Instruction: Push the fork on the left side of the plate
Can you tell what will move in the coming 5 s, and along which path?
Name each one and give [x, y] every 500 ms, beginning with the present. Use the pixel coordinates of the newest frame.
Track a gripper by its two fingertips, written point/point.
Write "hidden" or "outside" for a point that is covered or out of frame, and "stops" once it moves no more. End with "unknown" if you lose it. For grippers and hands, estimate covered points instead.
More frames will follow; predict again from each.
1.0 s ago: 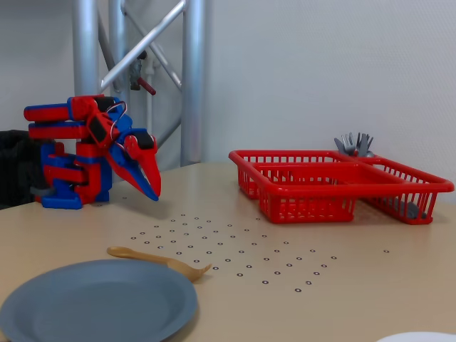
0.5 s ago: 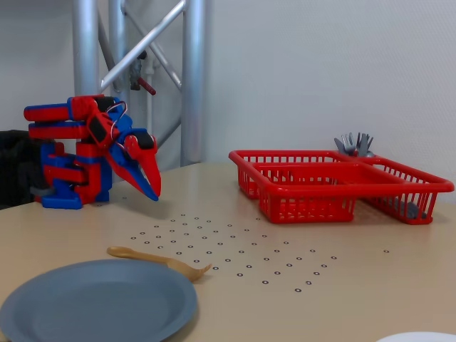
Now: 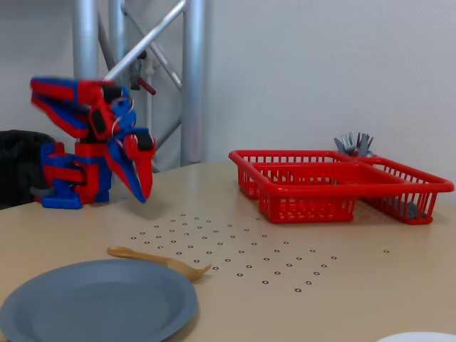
wooden fork: [162, 261] [162, 261] [162, 261] [163, 261] [163, 261] [167, 263] [167, 263] [167, 263] [168, 263] [170, 265] [173, 267]
gripper: [149, 201]/[149, 201] [132, 201]/[132, 201] [117, 224]/[117, 224] [108, 237]/[108, 237] [111, 247]/[111, 247] [113, 251]/[113, 251] [104, 247]/[104, 247] [112, 244]/[112, 244] [116, 244]/[116, 244] [119, 249]/[119, 249] [121, 252]/[121, 252]

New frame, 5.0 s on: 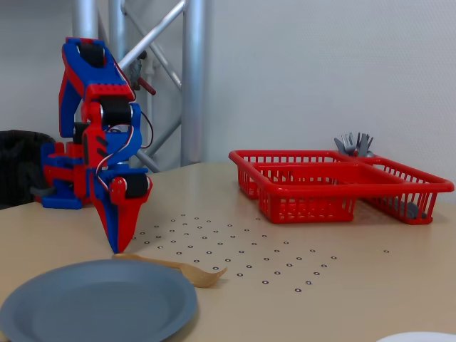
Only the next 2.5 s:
gripper: [121, 252]/[121, 252] [142, 192]/[142, 192] [150, 196]/[150, 196] [148, 201]/[148, 201] [141, 209]/[141, 209] [141, 209]/[141, 209]

